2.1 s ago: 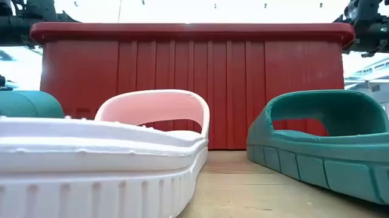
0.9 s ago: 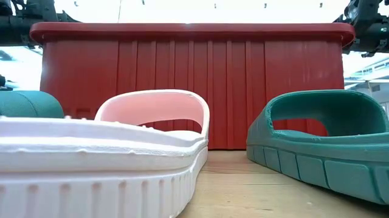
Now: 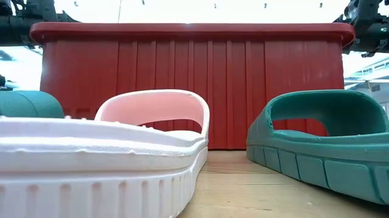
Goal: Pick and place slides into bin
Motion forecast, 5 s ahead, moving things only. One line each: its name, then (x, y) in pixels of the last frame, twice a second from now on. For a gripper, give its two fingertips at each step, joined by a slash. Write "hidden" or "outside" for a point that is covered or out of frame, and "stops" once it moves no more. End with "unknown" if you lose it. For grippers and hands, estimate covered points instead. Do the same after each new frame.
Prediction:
right gripper: (312, 34)/(316, 35) (312, 34)/(316, 35) (312, 34)/(316, 35) (303, 9)/(305, 12) outside outside outside outside outside outside outside

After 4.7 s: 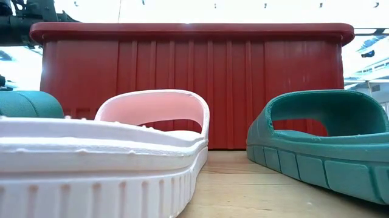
left gripper: (95, 30)/(91, 31) (95, 30)/(91, 31) (95, 30)/(91, 31) (95, 30)/(91, 31) (95, 30)/(91, 31) (95, 30)/(91, 31) (95, 30)/(91, 31) (95, 30)/(91, 31) (95, 30)/(91, 31) (95, 17)/(92, 18) outside
right gripper: outside outside outside (247, 13)/(255, 21) (238, 40)/(248, 47) (226, 74)/(238, 78) (217, 88)/(241, 91) (225, 62)/(250, 66) (223, 21)/(244, 24) outside outside

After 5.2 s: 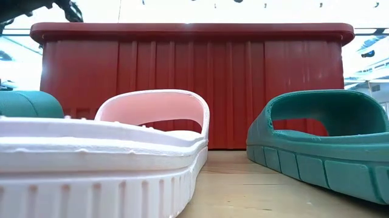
pink slide sandal: (108, 155) (108, 155) (144, 150) (199, 116) (200, 53) (203, 4) (206, 7) hidden hidden hidden hidden
left gripper: outside outside outside outside outside outside (146, 3)/(119, 8) (158, 12)/(118, 16) (168, 13)/(121, 18) (175, 9)/(128, 16) (169, 7)/(120, 12)
right gripper: outside (174, 53)/(176, 62) (171, 94)/(175, 119) (170, 104)/(188, 121) outside outside outside (280, 5)/(287, 2) (280, 6)/(287, 3) (278, 7)/(287, 4) (262, 6)/(269, 6)

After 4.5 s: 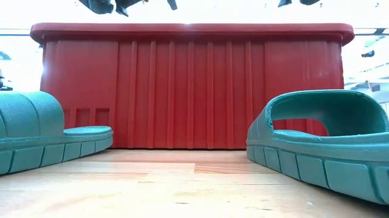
pink slide sandal: hidden hidden hidden hidden hidden (219, 18) (222, 21) (230, 27) hidden hidden hidden
left gripper: (175, 9)/(128, 16) (169, 7)/(120, 12) (162, 6)/(111, 8) outside outside outside outside outside outside outside outside
right gripper: (278, 7)/(287, 4) (262, 6)/(269, 6) (246, 6)/(250, 9) (233, 7)/(236, 9) (221, 9)/(225, 7) (210, 11)/(214, 5) (207, 10)/(213, 12) (203, 19)/(222, 29) (222, 61)/(243, 65) (228, 76)/(249, 79) (226, 67)/(244, 70)

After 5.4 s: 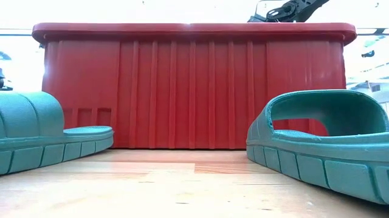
red plastic bin: (194, 86) (209, 86) (218, 86) stops
right gripper: (230, 68)/(246, 71) (238, 76)/(252, 79) (243, 74)/(257, 77) (243, 73)/(257, 76) (240, 70)/(258, 73) (239, 72)/(257, 75) (233, 79)/(254, 82) (230, 75)/(251, 77) (230, 39)/(245, 39) (230, 3)/(238, 1) outside

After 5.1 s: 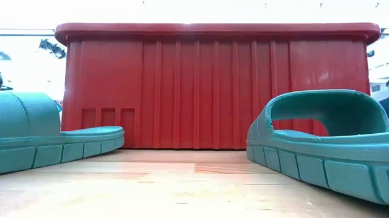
green slide sandal: (325, 143) (325, 143) (311, 111) (287, 57) (263, 4) (243, 9) (224, 15) hidden hidden hidden hidden
right gripper: outside (284, 70)/(336, 82) outside outside outside outside (232, 7)/(242, 18) (210, 58)/(220, 62) (204, 88)/(214, 91) (197, 85)/(220, 89) (191, 76)/(219, 80)

